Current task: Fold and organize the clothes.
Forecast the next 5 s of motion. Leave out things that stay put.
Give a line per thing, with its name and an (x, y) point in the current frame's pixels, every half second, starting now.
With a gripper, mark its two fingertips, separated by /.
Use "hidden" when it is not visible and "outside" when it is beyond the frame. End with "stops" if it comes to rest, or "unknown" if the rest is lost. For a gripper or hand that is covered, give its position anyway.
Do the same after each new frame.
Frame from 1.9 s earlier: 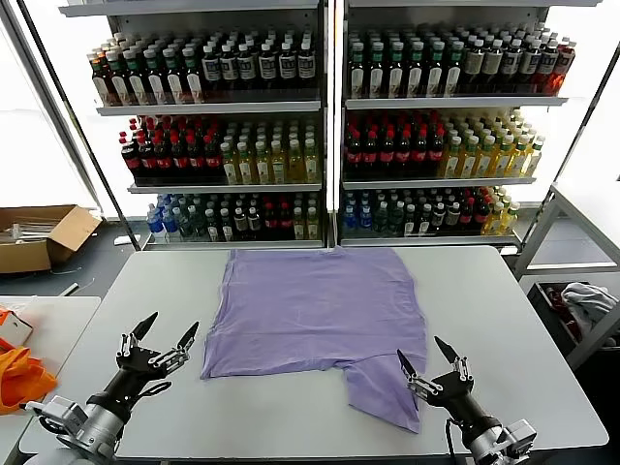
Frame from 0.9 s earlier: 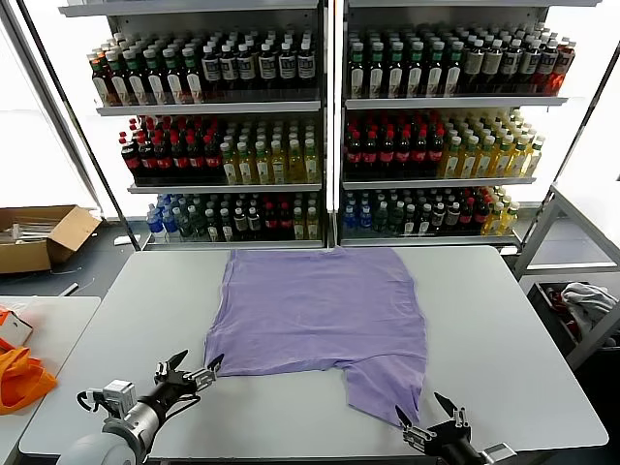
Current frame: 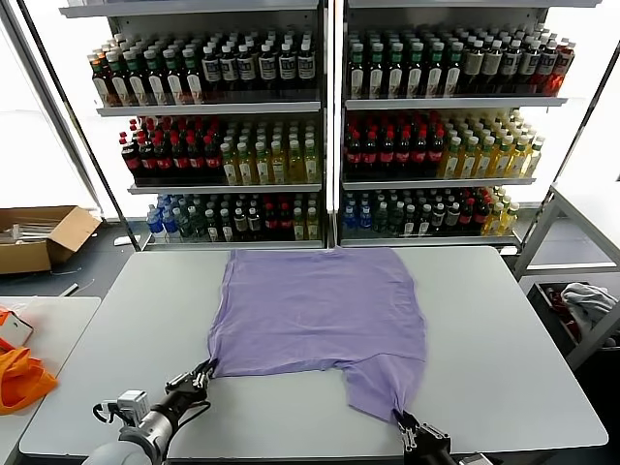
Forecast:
purple T-shirt: (324, 319) (322, 322) (320, 326) (319, 320) (318, 309) (318, 304) (318, 304) (318, 304) (319, 306) (318, 318) (316, 336)
robot's left gripper: (212, 363)/(216, 363) (207, 364)/(209, 364) (200, 360)/(202, 360) (203, 338)/(205, 338) (209, 322)/(211, 322) (204, 306)/(217, 307) (191, 323)/(222, 323) (198, 333)/(230, 332) (211, 343)/(228, 342) (221, 353)/(223, 353) (218, 376)/(220, 376)
robot's right gripper: (396, 410)/(394, 411) (399, 417)/(396, 418) (401, 390)/(399, 391) (408, 325)/(406, 325) (403, 296)/(400, 296) (410, 285)/(390, 286) (430, 317)/(396, 319) (422, 340)/(402, 340) (411, 345)/(408, 345) (415, 348)/(412, 348) (422, 363)/(419, 363)

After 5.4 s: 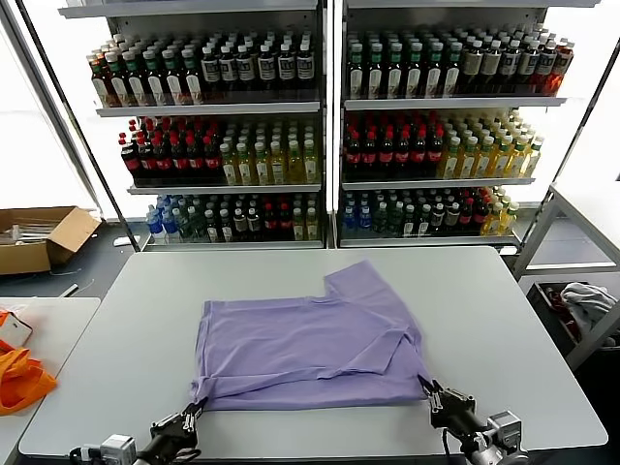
purple T-shirt: (314, 350) (312, 355) (312, 357) (312, 357) (312, 357) (312, 357) (311, 357) (310, 354) (309, 359) (311, 374) (312, 379)
robot's left gripper: (203, 409)/(205, 409) (177, 405)/(196, 406) (158, 355)/(196, 359) (173, 314)/(206, 319) (189, 304)/(219, 309) (203, 310)/(227, 315) (217, 316)/(222, 317) (212, 298)/(214, 298) (202, 305)/(204, 306) (204, 347)/(206, 347) (182, 351)/(198, 355)
robot's right gripper: (420, 381)/(414, 383) (438, 351)/(410, 359) (424, 295)/(392, 305) (393, 259)/(366, 267) (380, 265)/(354, 271) (366, 274)/(349, 279) (356, 271)/(353, 272) (360, 260)/(358, 261) (387, 294)/(385, 295) (400, 347)/(397, 348) (433, 334)/(413, 339)

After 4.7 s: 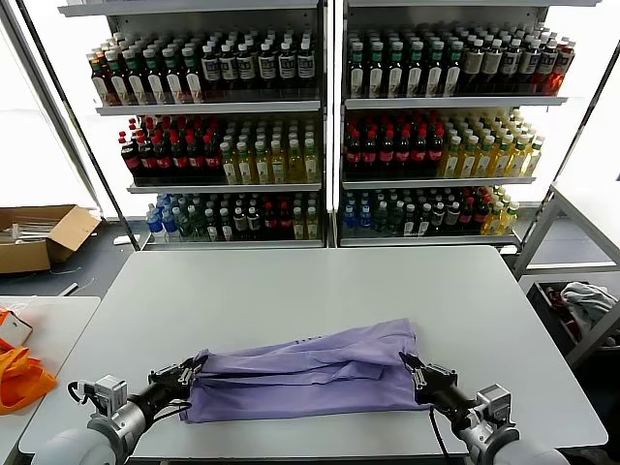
purple T-shirt: (312, 379) (312, 379) (312, 379) (313, 379) (310, 378) (238, 363) (220, 361) stops
robot's left gripper: (202, 354)/(206, 355) (169, 351)/(195, 355) (167, 375)/(207, 368) (187, 387)/(222, 377) (199, 380)/(212, 377) (138, 332)/(141, 332) (84, 287)/(88, 287) (193, 303)/(196, 304) (246, 340)/(250, 341) (223, 312)/(248, 319) (154, 309)/(192, 312)
robot's right gripper: (407, 353)/(401, 355) (458, 320)/(427, 326) (484, 332)/(440, 338) (488, 338)/(443, 343) (488, 335)/(444, 340) (489, 332)/(445, 337) (490, 335)/(446, 340) (495, 346)/(450, 350) (500, 348)/(454, 351) (496, 346)/(451, 350) (493, 346)/(448, 351)

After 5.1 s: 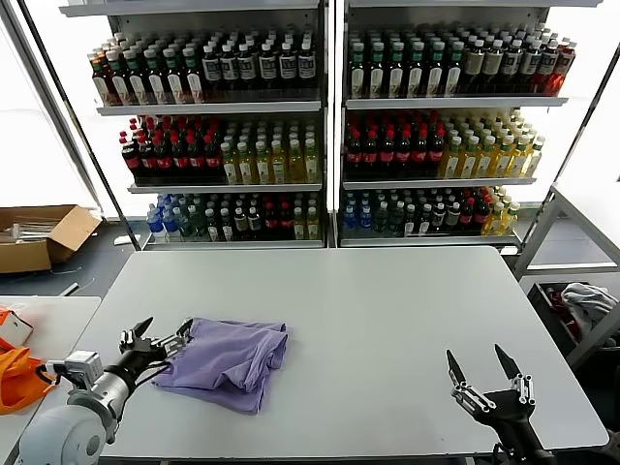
purple T-shirt: (224, 363) (224, 363) (224, 363) (224, 363) (225, 363) (207, 359) (140, 348) (115, 338) (210, 343) (280, 341) (293, 344)
robot's left gripper: (154, 318)/(191, 319) (178, 344)/(208, 343) (181, 338)/(191, 338) (169, 339)/(196, 339) (178, 345)/(200, 346) (176, 341)/(179, 341) (71, 313)/(75, 313) (102, 293)/(105, 293) (253, 324)/(255, 324) (323, 314)/(326, 314) (305, 295)/(326, 298)
robot's right gripper: (493, 347)/(447, 351) (497, 348)/(451, 352) (495, 347)/(449, 351) (496, 347)/(450, 351) (496, 345)/(450, 349) (498, 342)/(453, 345) (493, 338)/(448, 341) (497, 338)/(452, 340) (492, 345)/(448, 348) (460, 348)/(419, 353) (410, 349)/(374, 353)

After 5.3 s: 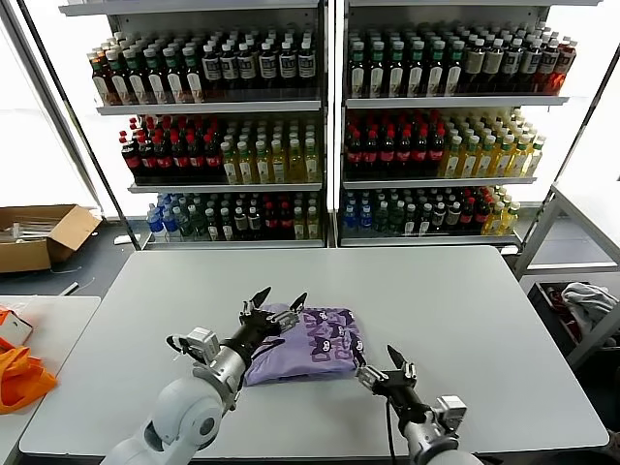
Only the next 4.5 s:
purple T-shirt: (300, 345) (300, 345) (304, 345) (319, 347) (337, 350) (349, 352) stops
robot's left gripper: (273, 288)/(305, 293) (253, 288)/(287, 293) (246, 291)/(281, 295) (246, 293)/(281, 297) (246, 292)/(281, 297) (242, 293)/(277, 298) (240, 308)/(275, 311) (227, 308)/(263, 310) (194, 300)/(231, 300) (166, 303)/(205, 303)
robot's right gripper: (385, 348)/(351, 347) (366, 344)/(338, 337) (351, 345)/(340, 342) (378, 344)/(376, 344) (418, 328)/(404, 329) (381, 315)/(346, 318) (355, 328)/(320, 335) (399, 287)/(360, 292) (468, 307)/(425, 310) (480, 323)/(436, 328)

